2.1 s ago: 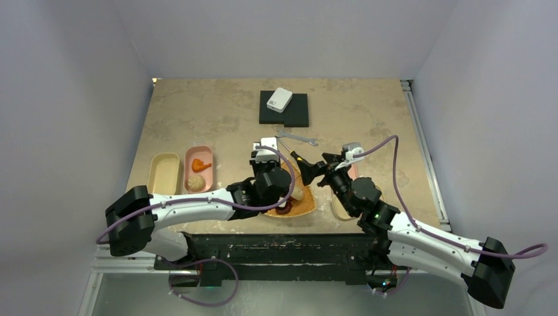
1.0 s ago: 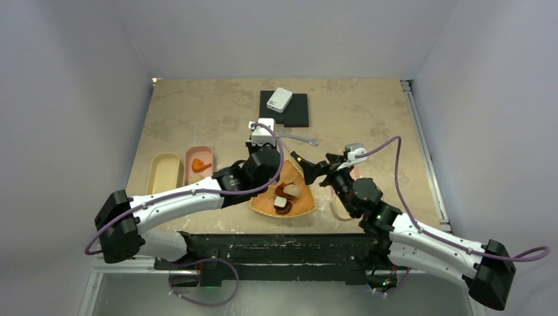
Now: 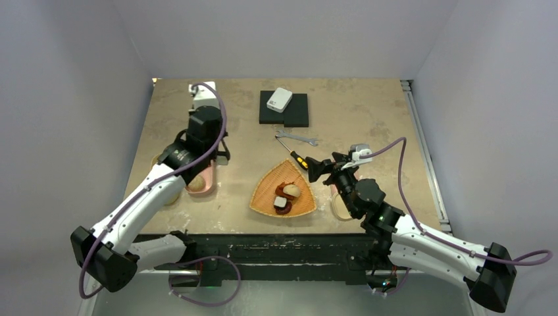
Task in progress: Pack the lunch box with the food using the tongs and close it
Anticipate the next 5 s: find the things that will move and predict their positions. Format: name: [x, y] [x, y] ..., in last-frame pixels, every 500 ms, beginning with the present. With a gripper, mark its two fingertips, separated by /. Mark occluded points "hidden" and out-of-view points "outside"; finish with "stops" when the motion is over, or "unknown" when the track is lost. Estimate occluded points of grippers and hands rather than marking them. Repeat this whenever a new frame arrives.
metal tongs with black tips: [220, 140] [172, 135] [157, 145] [156, 148] [159, 144] [178, 131] [245, 137] [284, 154] [286, 161] [297, 161] [306, 166]
sushi roll piece: [221, 159] [179, 155] [165, 162] [166, 166] [169, 168] [169, 168] hidden [169, 168] stops
robot's left gripper: [211, 117]/[217, 117] [159, 115]/[165, 113] [141, 122]/[146, 120] [142, 127]/[148, 125] [140, 128]/[147, 125] [174, 111]/[180, 110] [247, 124]/[252, 125] [287, 145]/[291, 148] [287, 151]/[292, 155] [287, 154]/[293, 159] [287, 156]/[297, 162]
robot's right gripper: [308, 156]/[332, 152] [309, 157]/[334, 152] [310, 156]/[335, 152] [310, 154]/[335, 150] [315, 154]/[340, 151] [320, 148]/[347, 146] [326, 147]/[353, 148] stops

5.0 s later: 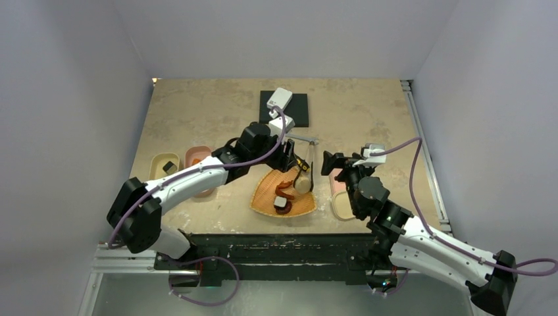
metal tongs with black tips: [307, 167] [309, 167] [311, 167] [309, 164] [305, 154] [233, 141] [146, 142] [142, 146] [171, 132] [196, 129] [208, 144]
white steamed bun: [302, 184] [297, 183] [297, 183] [296, 182] [295, 172] hidden hidden [176, 162] [186, 152] [207, 160] [220, 173]
robot's left gripper: [287, 156]/[297, 162] [302, 142]/[319, 149] [307, 156]/[323, 167] [308, 158]/[312, 162] [309, 140]/[313, 142] [228, 108]/[233, 109] [140, 131]/[146, 128] [122, 145]/[127, 141] [165, 111]/[173, 109] [196, 119]/[202, 118] [205, 135]/[210, 133]
robot's right gripper: [326, 150]/[352, 152] [337, 143]/[362, 148] [341, 143]/[365, 149] [341, 145]/[364, 150] [340, 145]/[364, 150] [340, 145]/[364, 150] [339, 145]/[363, 149] [336, 146]/[361, 150] [312, 140]/[333, 132] [220, 156]/[235, 137] [211, 154]/[226, 140]

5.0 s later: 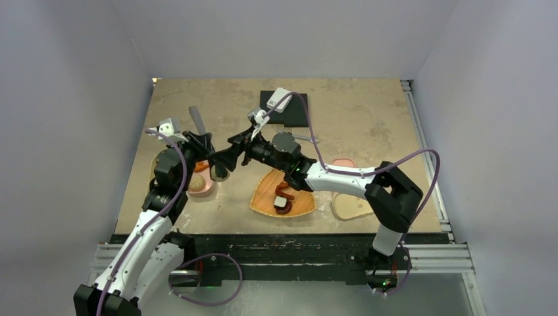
metal tongs with black tips: [208, 144] [210, 145] [224, 141] [233, 140] [234, 140] [237, 145] [243, 151] [250, 158] stops
white steamed bun: [220, 173] [223, 173] [233, 173] [238, 175] [241, 177] [241, 181] [249, 182] [262, 185] [267, 186] stops
robot's left gripper: [206, 135]/[211, 134] [210, 137]/[215, 135] [224, 131]/[228, 131] [234, 129]/[237, 130] [236, 128]/[239, 129] [239, 134]/[242, 136] [243, 133]/[253, 139] [250, 138]/[260, 147] [254, 150]/[259, 156] [256, 153]/[259, 158] [256, 150]/[257, 151]
robot's right gripper: [212, 154]/[227, 140] [219, 159]/[234, 147] [240, 158]/[252, 142] [248, 169]/[252, 150] [238, 168]/[238, 151] [235, 161]/[234, 154] [236, 160]/[236, 159] [250, 166]/[250, 165] [254, 173]/[254, 172] [255, 170]/[255, 170] [256, 171]/[256, 163]

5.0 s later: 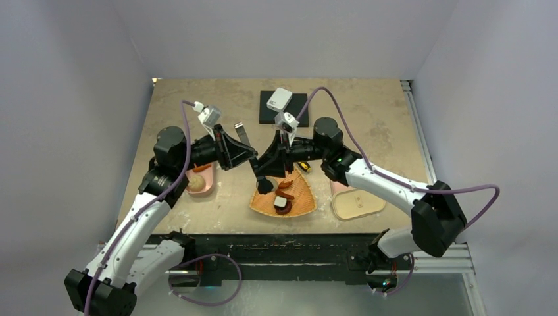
metal tongs with black tips: [253, 159] [205, 149] [159, 154] [151, 162] [150, 164] [146, 166] [133, 174] hidden hidden hidden hidden
white steamed bun: [269, 185] [219, 170] hidden [163, 181] [166, 182] stops
robot's left gripper: [256, 150]/[257, 152] [232, 133]/[235, 134] [157, 138]/[161, 137] [141, 152]/[145, 150] [139, 155]/[148, 150] [140, 153]/[148, 149] [141, 157]/[155, 149] [131, 173]/[141, 166] [125, 185]/[138, 177] [123, 190]/[136, 181] [131, 185]/[138, 180]
robot's right gripper: [256, 171]/[255, 163] [262, 159]/[269, 141] [294, 131]/[315, 121] [301, 129]/[323, 121] [301, 130]/[323, 123] [302, 132]/[325, 124] [302, 132]/[325, 124] [292, 136]/[313, 126] [296, 134]/[317, 123] [299, 137]/[319, 125] [300, 137]/[321, 125]

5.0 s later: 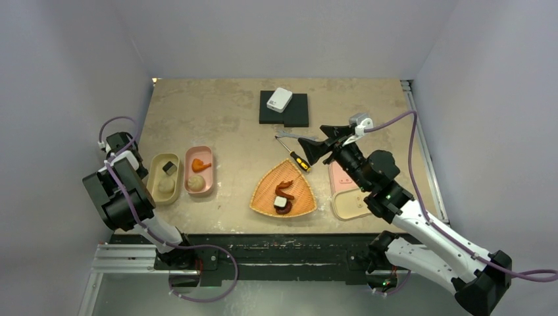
metal tongs with black tips: hidden hidden [164, 141] [215, 130] [262, 124] [276, 129] [280, 134] stops
robot's left gripper: [130, 186]/[138, 180] [140, 181]/[142, 180] [136, 161]/[137, 160] [211, 130]/[213, 130] [270, 132]/[271, 133] [274, 142]/[274, 142] [278, 149]/[278, 149] [280, 145]/[280, 145] [280, 144]/[280, 143] [279, 143]/[279, 143] [276, 150]/[276, 150]
robot's right gripper: [300, 137]/[321, 125] [301, 136]/[322, 125] [298, 137]/[318, 127] [291, 139]/[309, 126] [301, 146]/[316, 131] [288, 140]/[298, 127] [274, 137]/[280, 124] [277, 124]/[278, 124] [279, 126]/[280, 124] [292, 147]/[301, 131] [293, 137]/[296, 115]

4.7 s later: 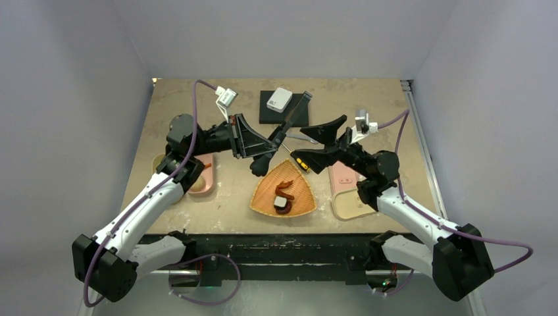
metal tongs with black tips: [282, 134] [283, 138] [284, 141] [292, 136] [295, 140] [290, 161] [289, 174] stops
robot's left gripper: [277, 146]/[277, 146] [276, 152]/[276, 153] [277, 152]/[277, 152] [277, 151]/[280, 156] [252, 131]/[263, 138] [201, 142]/[224, 141] [196, 141]/[219, 141] [193, 143]/[217, 142] stops
robot's right gripper: [295, 149]/[301, 129] [289, 132]/[290, 112] [284, 131]/[283, 122] [289, 126]/[289, 120] [299, 119]/[302, 115] [285, 152]/[288, 148] [282, 162]/[287, 157] [280, 169]/[285, 165] stops

